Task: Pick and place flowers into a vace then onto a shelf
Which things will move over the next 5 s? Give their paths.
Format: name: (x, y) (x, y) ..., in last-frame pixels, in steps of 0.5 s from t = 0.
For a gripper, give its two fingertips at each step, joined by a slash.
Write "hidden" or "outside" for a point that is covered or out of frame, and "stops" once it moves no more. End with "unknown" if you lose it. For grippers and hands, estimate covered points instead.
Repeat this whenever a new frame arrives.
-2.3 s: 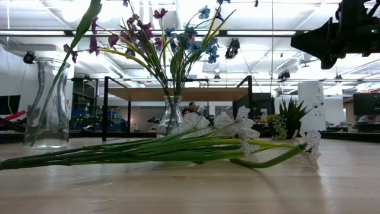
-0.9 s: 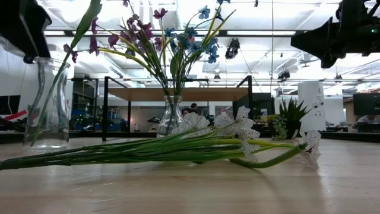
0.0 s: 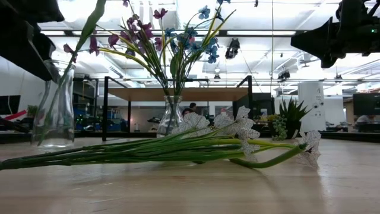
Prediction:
tall clear glass vase: (55, 106) (55, 106) (59, 105) (77, 90) (72, 94) (68, 97) (59, 99) (51, 100) (44, 100) stops
green flower stem with broad leaf: (71, 61) (71, 61) (72, 61) (75, 57) (78, 59) (81, 61) (73, 62) (65, 62) (58, 63) stops
robot's left gripper: (63, 78)/(53, 73) (69, 84)/(61, 81) (70, 80)/(66, 77) (84, 64)/(79, 57) (86, 73)/(80, 65) (82, 74)/(74, 65) (78, 77)/(69, 68) (77, 65)/(66, 53) (77, 54)/(62, 37) outside outside

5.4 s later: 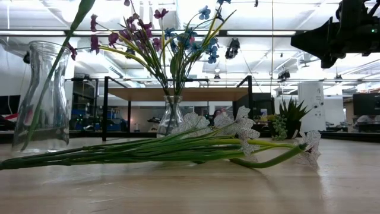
bunch of white flowers: (177, 146) (177, 146) (177, 146) (177, 146) (177, 146) (184, 101) (193, 45) (217, 3) hidden hidden hidden
robot's left gripper: outside outside (90, 67)/(99, 40) (93, 130)/(102, 121) (101, 151)/(104, 150) (103, 151)/(103, 151) (112, 74)/(112, 73) outside outside outside outside

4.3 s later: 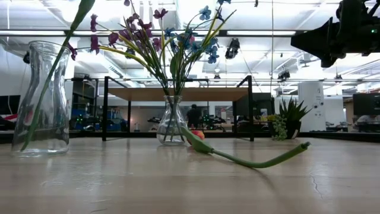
bunch of white flowers: hidden hidden (56, 14) (57, 17) (58, 21) (58, 30) (59, 39) (60, 48) (57, 48) (54, 48) (51, 48)
robot's left gripper: outside outside outside outside outside outside (83, 7)/(83, 7) (85, 10)/(80, 4) outside outside outside

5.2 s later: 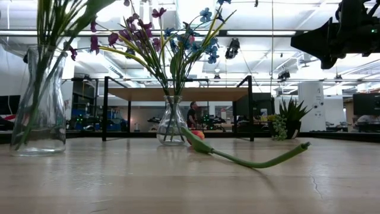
robot's left gripper: outside outside outside outside outside outside (87, 10)/(87, 10) (81, 10)/(81, 10) (81, 10)/(81, 10) (81, 12)/(81, 12) (82, 14)/(82, 14)
robot's right gripper: (291, 41)/(291, 44) (291, 40)/(291, 43) (291, 40)/(291, 43) (300, 14)/(298, 18) (302, 9)/(296, 18) (300, 12)/(293, 23) (300, 9)/(294, 21) (273, 19)/(271, 31) (239, 39)/(244, 51) (203, 78)/(214, 85) (176, 123)/(190, 128)

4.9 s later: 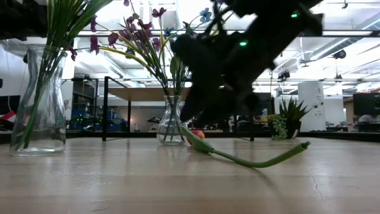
red and yellow tulip: (227, 153) (218, 146) (224, 139) (232, 119) (237, 57) (220, 44) (221, 43) (209, 77) (210, 119) (201, 135) (192, 151)
robot's right gripper: (183, 117)/(196, 122) (187, 144)/(200, 144) (203, 154)/(204, 153) (215, 112)/(215, 112) (227, 41)/(227, 41) (204, 25)/(204, 25) (202, 32)/(202, 32) (190, 57)/(190, 57) (194, 96)/(194, 96) (194, 94)/(193, 97) (221, 113)/(211, 125)

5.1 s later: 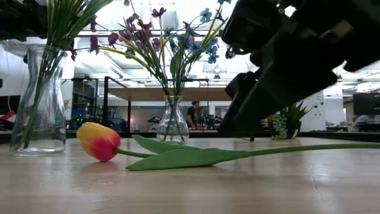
red and yellow tulip: (190, 155) (189, 154) (177, 135) (142, 56) (141, 18) hidden hidden hidden (169, 17) (170, 29) (170, 36)
robot's right gripper: (230, 119)/(217, 129) (218, 185)/(208, 175) (211, 165)/(211, 165) (134, 55)/(134, 56) outside outside outside outside outside outside (163, 7)/(163, 7)

